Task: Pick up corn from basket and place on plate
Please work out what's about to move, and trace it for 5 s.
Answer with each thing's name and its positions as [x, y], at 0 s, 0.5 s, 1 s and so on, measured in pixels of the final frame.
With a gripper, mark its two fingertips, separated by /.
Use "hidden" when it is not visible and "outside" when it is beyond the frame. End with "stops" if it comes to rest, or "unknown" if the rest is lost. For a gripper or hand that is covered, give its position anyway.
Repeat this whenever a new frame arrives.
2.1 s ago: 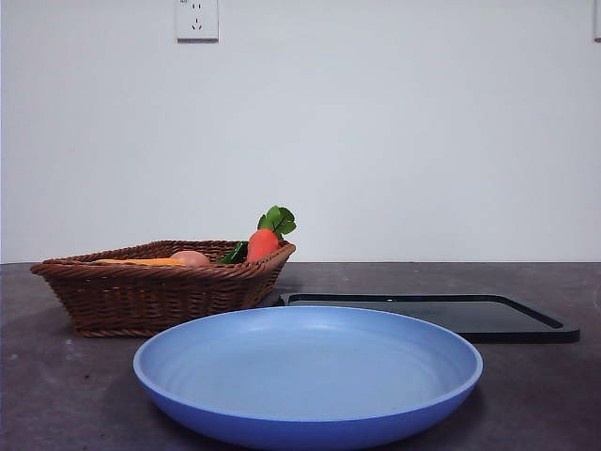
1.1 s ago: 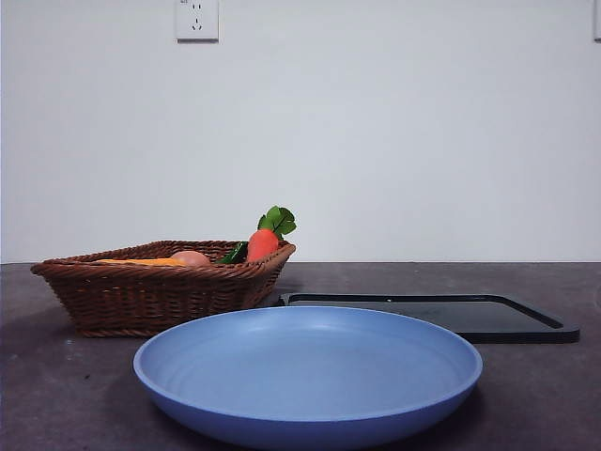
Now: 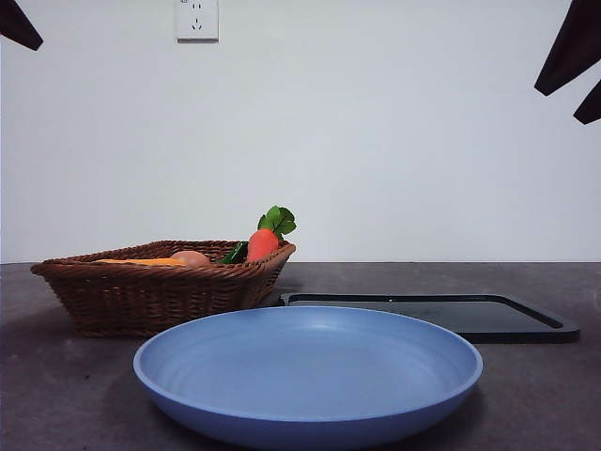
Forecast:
blue plate: [308, 376] [308, 376] [308, 376] [316, 359] [345, 295] [403, 154] [429, 129] [431, 150] [426, 215] [417, 256] [420, 257]
orange-yellow corn cob: [143, 277] [143, 277] [143, 277] [143, 277] [143, 277] [143, 277] [144, 278] [156, 252] [222, 172] [333, 156] [382, 221]
left gripper: [39, 46]/[0, 92] [41, 44]/[0, 91] [41, 44]/[0, 91] [56, 61]/[9, 107] [103, 112]/[46, 152] [180, 209]/[127, 213] [179, 288]/[129, 280] [185, 262]/[145, 252] [260, 171]/[212, 169] [378, 146]/[322, 153] [432, 217]/[376, 219]
right gripper: [539, 91]/[578, 120] [467, 193]/[514, 224] [428, 305]/[470, 323] [428, 331]/[456, 334] [455, 265]/[476, 268] [508, 148]/[528, 153] [532, 126]/[552, 132] [535, 143]/[554, 149] [528, 205]/[547, 210] [517, 252]/[534, 257] [520, 251]/[538, 256]

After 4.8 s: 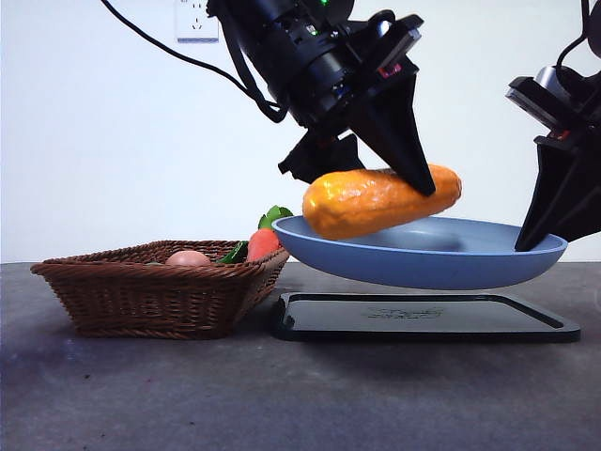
blue plate: [420, 253] [421, 260] [421, 260] [423, 282] [425, 300] stops
orange-yellow corn cob: [380, 201] [386, 236] [399, 235] [398, 263] [401, 283] [404, 285] stops
left gripper: [430, 193]/[374, 200] [435, 221]/[380, 226] [441, 135]/[388, 171] [432, 50]/[381, 82] [425, 0]/[376, 31] [413, 0]/[367, 35] [381, 8]/[343, 43] [320, 37]/[313, 43] [319, 38]/[313, 42] [317, 32]/[311, 37] outside
right gripper: [519, 249]/[537, 254] [520, 253]/[538, 257] [518, 257]/[536, 262] [510, 279]/[524, 282] [506, 284]/[523, 289] [518, 208]/[549, 224] [534, 125]/[572, 151] [581, 130]/[595, 141] [578, 134]/[592, 144] [576, 133]/[589, 142] [554, 117]/[566, 126]

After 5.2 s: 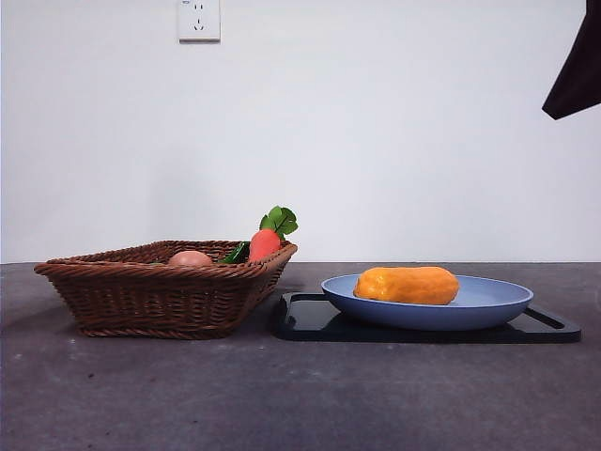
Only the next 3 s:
right gripper: [545, 110]/[555, 118] [520, 82]/[528, 92] [508, 65]/[516, 74] [508, 65]/[516, 74] [508, 65]/[516, 74] outside outside

